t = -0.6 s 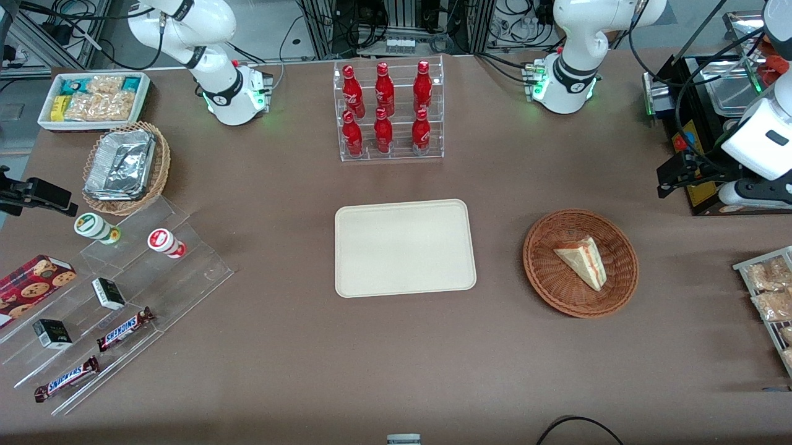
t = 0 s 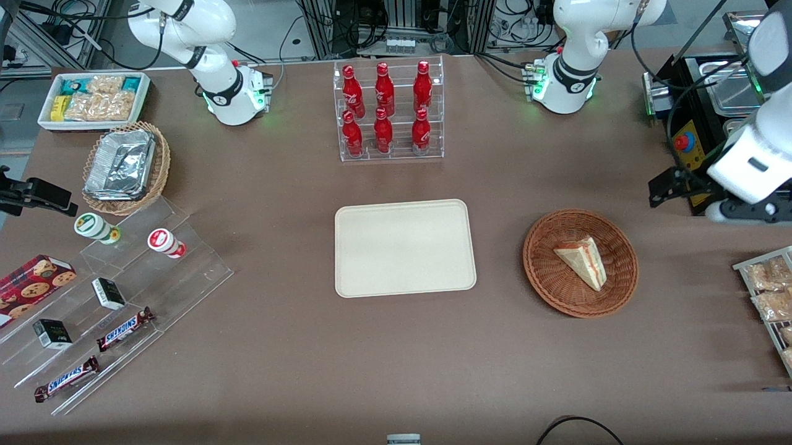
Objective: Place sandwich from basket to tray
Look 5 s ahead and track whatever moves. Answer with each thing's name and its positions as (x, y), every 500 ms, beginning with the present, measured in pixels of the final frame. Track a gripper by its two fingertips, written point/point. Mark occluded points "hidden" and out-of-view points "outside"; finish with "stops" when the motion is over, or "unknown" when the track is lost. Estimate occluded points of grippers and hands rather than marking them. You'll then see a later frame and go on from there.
triangular sandwich: (584, 262) (584, 262) (584, 262) (585, 262) (586, 263) (570, 253) (539, 233) (448, 243) (418, 252) (407, 251) (406, 251)
gripper: (652, 204)/(703, 205) (616, 240)/(651, 226) (589, 252)/(613, 231) (576, 259)/(599, 240) (573, 261)/(587, 249) (597, 246)/(605, 240) (535, 214)/(543, 212) (440, 219)/(448, 219) (413, 238)/(420, 237) (403, 240)/(410, 240) (397, 240)/(412, 239)

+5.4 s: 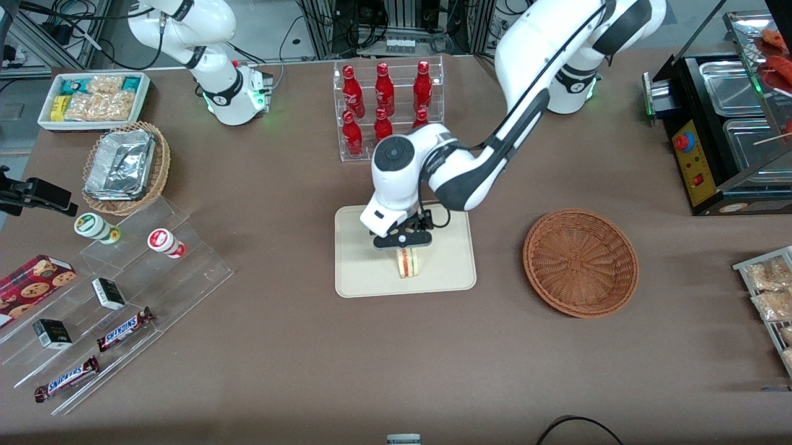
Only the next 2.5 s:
gripper: (385, 237)/(419, 234) (437, 237)/(478, 223) (543, 216)/(589, 201) (607, 196)/(658, 191) (642, 184)/(694, 182) (667, 185)/(719, 183)

